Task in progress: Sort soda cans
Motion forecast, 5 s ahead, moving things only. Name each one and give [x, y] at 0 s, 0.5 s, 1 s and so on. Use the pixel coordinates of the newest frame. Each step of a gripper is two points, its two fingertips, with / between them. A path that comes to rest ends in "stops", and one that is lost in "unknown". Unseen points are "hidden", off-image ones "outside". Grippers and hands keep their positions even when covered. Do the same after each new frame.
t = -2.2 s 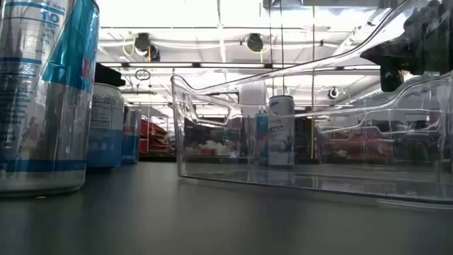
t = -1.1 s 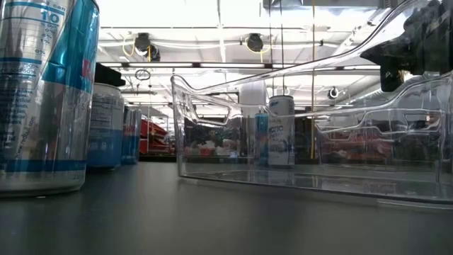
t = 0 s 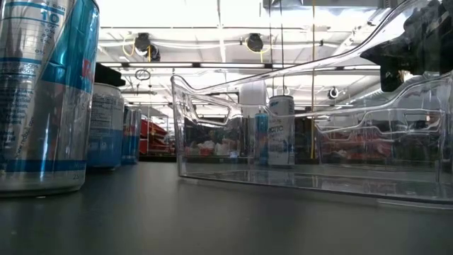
robot's right gripper: [359, 52]/[359, 52] [359, 52]/[359, 52] [359, 52]/[359, 52] [359, 52]/[359, 52] [359, 52]/[359, 52] [359, 49]/[359, 49] [360, 41]/[360, 41] [358, 38]/[358, 38] [347, 57]/[347, 57] [324, 27]/[324, 27] outside

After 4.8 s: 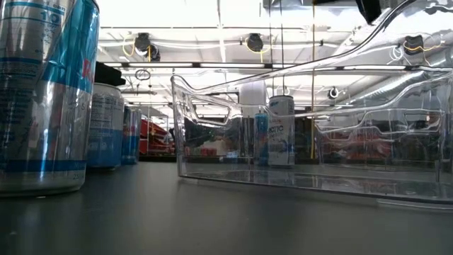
clear plastic bin: [323, 129] [323, 129] [323, 129] [323, 129] [323, 129] [323, 129] [323, 129] [323, 129] [323, 129] [274, 130] [230, 120]
robot's right gripper: [311, 1]/[311, 1] outside [366, 31]/[366, 31] [370, 49]/[370, 49] [343, 89]/[343, 89] [338, 92]/[339, 92] [316, 74]/[323, 84] [298, 74]/[302, 93] [304, 117]/[308, 125] [292, 134]/[293, 135] [260, 127]/[260, 127]

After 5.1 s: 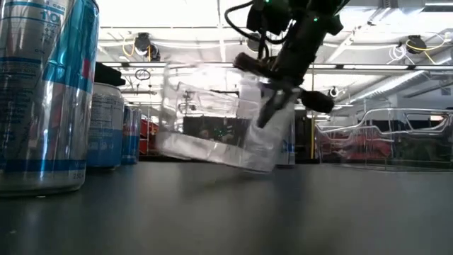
clear plastic bin: [224, 118] [220, 128] [212, 130] [214, 130] [207, 130] stops
robot's right gripper: [256, 125]/[256, 125] [259, 132]/[259, 132] [259, 136]/[260, 136] [255, 135]/[263, 136] [243, 106]/[254, 109] [298, 82]/[305, 82] [377, 79]/[381, 80] [374, 90]/[378, 91] [323, 66]/[330, 74] [278, 46]/[289, 62] [274, 81]/[288, 90]

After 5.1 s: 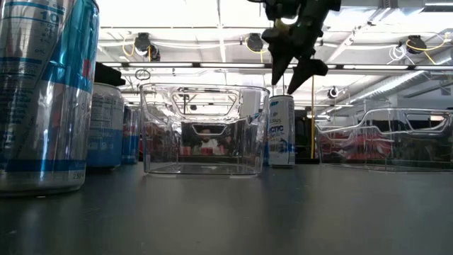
tall slim white can: [281, 131] [281, 131] [281, 131] [281, 131] [281, 131] [281, 131] [283, 131] [294, 120] [312, 96] [326, 86] hidden
robot's right gripper: [272, 85]/[287, 94] [271, 84]/[286, 93] [272, 84]/[285, 92] [270, 83]/[287, 93] [270, 85]/[290, 93] [267, 104]/[289, 109] [273, 111]/[288, 114] [283, 95]/[298, 100] [301, 70]/[318, 78] [330, 43]/[355, 58] [436, 43]/outside

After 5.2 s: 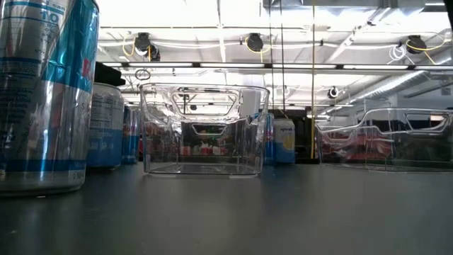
robot's left gripper: [127, 81]/[120, 74] [127, 81]/[120, 74] [127, 80]/[121, 74] [127, 80]/[121, 74] [127, 80]/[121, 74] [127, 80]/[121, 74] [127, 73]/[123, 49] [113, 45]/[117, 18] [103, 49]/[120, 24] [85, 55]/[111, 30] [108, 43]/[134, 16]
robot's right gripper: outside outside [449, 71]/outside outside outside outside [414, 9]/outside [371, 19]/[407, 33] [343, 37]/[371, 47] [309, 36]/[326, 51] [308, 40]/[324, 52]

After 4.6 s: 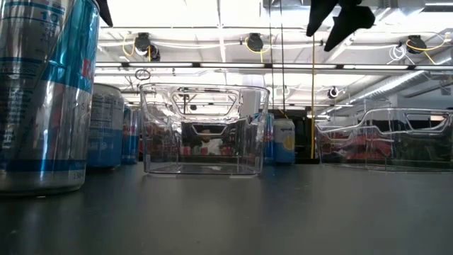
white and blue soda can: [102, 127] [102, 127] [102, 127] [102, 127] [102, 127] [103, 127] [109, 127] [119, 127] [129, 128] [142, 130] [155, 133]
robot's left gripper: [85, 53]/[113, 28] [113, 49]/[137, 22] [114, 71]/[130, 49] [110, 85]/[119, 70] [101, 102]/[106, 92] [98, 115]/[100, 105] [107, 109]/[111, 100] [115, 112]/[121, 105] [127, 114]/[134, 109] [150, 96]/[158, 90] [160, 99]/[167, 95]

